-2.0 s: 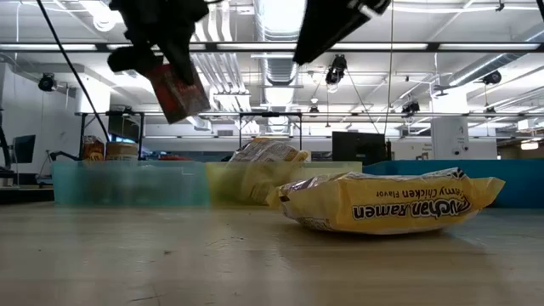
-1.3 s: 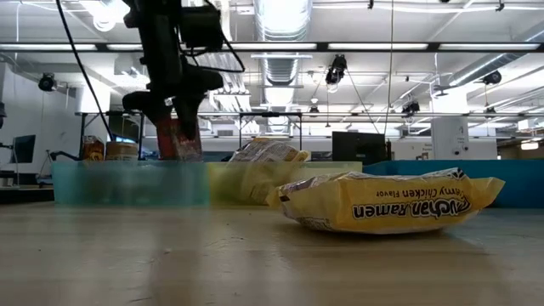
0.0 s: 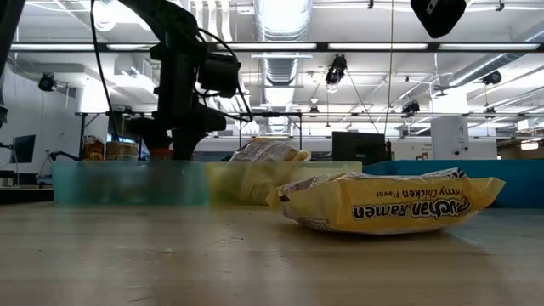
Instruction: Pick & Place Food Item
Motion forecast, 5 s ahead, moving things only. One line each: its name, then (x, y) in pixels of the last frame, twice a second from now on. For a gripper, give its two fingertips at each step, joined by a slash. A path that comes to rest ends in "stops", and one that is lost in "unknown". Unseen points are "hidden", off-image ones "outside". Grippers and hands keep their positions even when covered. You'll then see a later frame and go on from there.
robot's left gripper: (163, 174)/(180, 174) (161, 174)/(187, 174) (163, 156)/(188, 153) (141, 118)/(162, 108) (168, 63)/(172, 11) (180, 36)/outside (181, 30)/outside (184, 24)/outside (182, 27)/outside stops
robot's right gripper: outside outside outside outside outside (429, 118)/(430, 119) (424, 115)/(434, 129) (424, 166)/(455, 192) (442, 160)/(468, 197) (463, 198)/(488, 229) (475, 210)/(477, 214)

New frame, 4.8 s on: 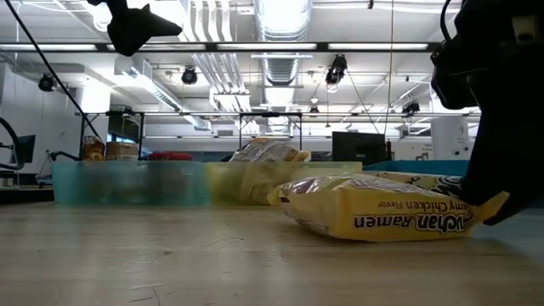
yellow ramen packet: (386, 206) (384, 200) (373, 157) (388, 105) (360, 87) (345, 91) (342, 113) (334, 140) (327, 162) (322, 165) (320, 167)
robot's left gripper: (181, 30)/outside (179, 33)/outside (178, 35)/outside (178, 36)/outside (178, 36)/outside (178, 36)/outside (178, 36)/outside (177, 37)/outside (170, 49)/(159, 1) (170, 50)/(159, 2) (168, 54)/(156, 7)
robot's right gripper: (470, 203)/(483, 222) (474, 210)/(474, 210) (434, 113)/(434, 113) (401, 35)/(401, 35) (366, 30)/(366, 30) (351, 39)/(351, 39) (342, 75)/(342, 75) (334, 101)/(334, 101) (330, 144)/(330, 144) (308, 150)/(308, 150) (308, 150)/(308, 150)

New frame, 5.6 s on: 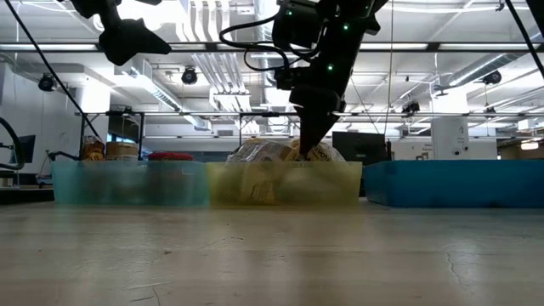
robot's left gripper: (170, 50)/(159, 2) (170, 50)/(159, 2) (171, 47)/outside outside outside (174, 25)/outside (163, 62)/(132, 29) (155, 91)/(123, 64) (154, 124)/(135, 104) (152, 136)/(134, 119) (150, 143)/(133, 128)
robot's right gripper: (303, 152)/(310, 148) (303, 148)/(312, 144) (302, 127)/(312, 126) (299, 37)/(307, 56) outside outside outside/(384, 31) (452, 18)/(410, 51) (458, 42)/(415, 68) (440, 64)/(408, 82) (439, 62)/(408, 86)

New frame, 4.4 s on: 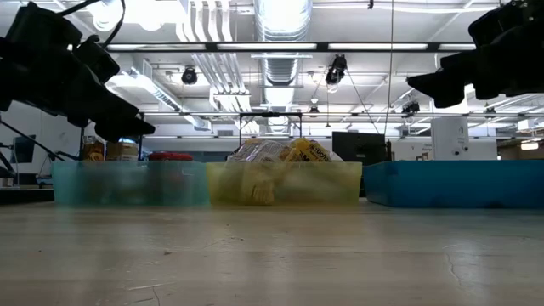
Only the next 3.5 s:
robot's left gripper: (154, 130)/(136, 112) (150, 143)/(133, 129) (146, 151)/(129, 138) stops

